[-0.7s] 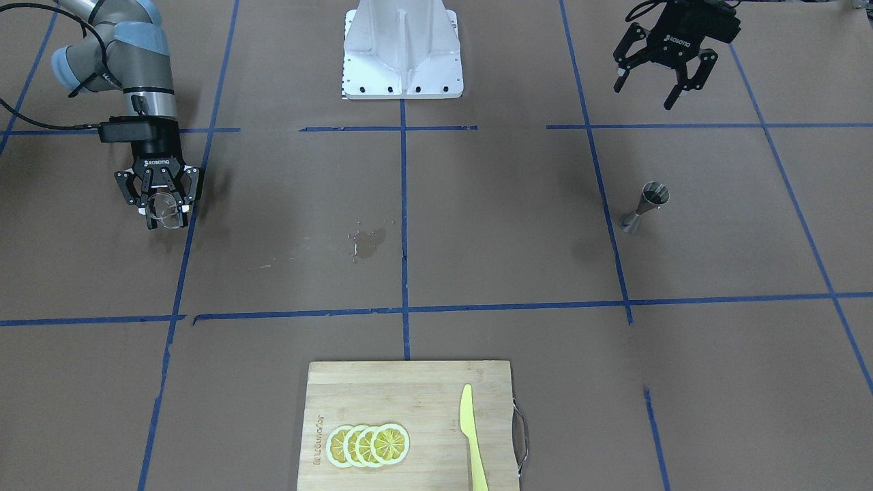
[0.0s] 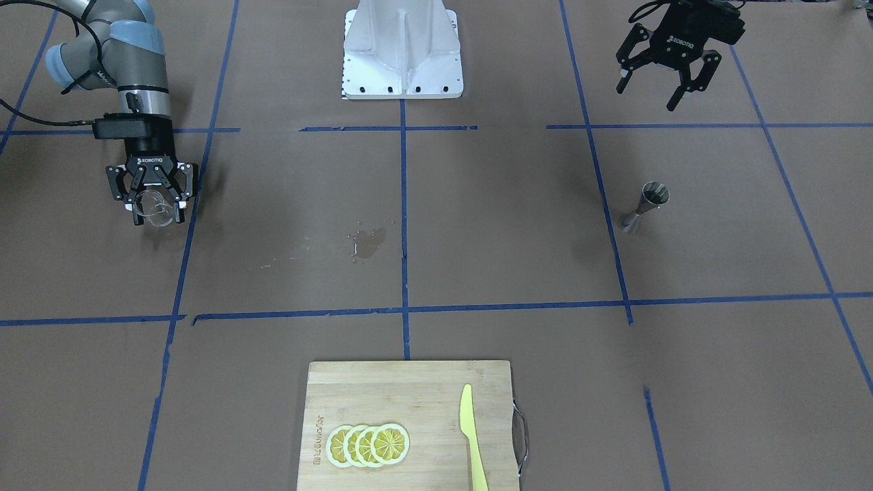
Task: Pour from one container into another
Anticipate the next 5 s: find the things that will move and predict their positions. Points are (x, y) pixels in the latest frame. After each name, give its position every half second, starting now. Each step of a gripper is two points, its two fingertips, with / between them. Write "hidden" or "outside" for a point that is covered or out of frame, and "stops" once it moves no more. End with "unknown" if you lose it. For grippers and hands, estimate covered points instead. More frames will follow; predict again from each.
robot's left gripper: (667, 111)/(620, 94) (667, 111)/(620, 95) (660, 111)/(614, 94) (661, 106)/(614, 88) (694, 107)/(642, 87) (749, 125)/(685, 107) (795, 140)/(722, 123) (825, 172)/(748, 152) outside/(812, 208) outside outside
robot's right gripper: (180, 224)/(145, 226) (186, 219)/(141, 222) (182, 215)/(132, 218) (180, 200)/(130, 206) (185, 186)/(136, 193) (177, 163)/(128, 173) (181, 122)/(133, 134) (180, 91)/(130, 98) (118, 107)/(56, 115) (1, 147)/outside outside

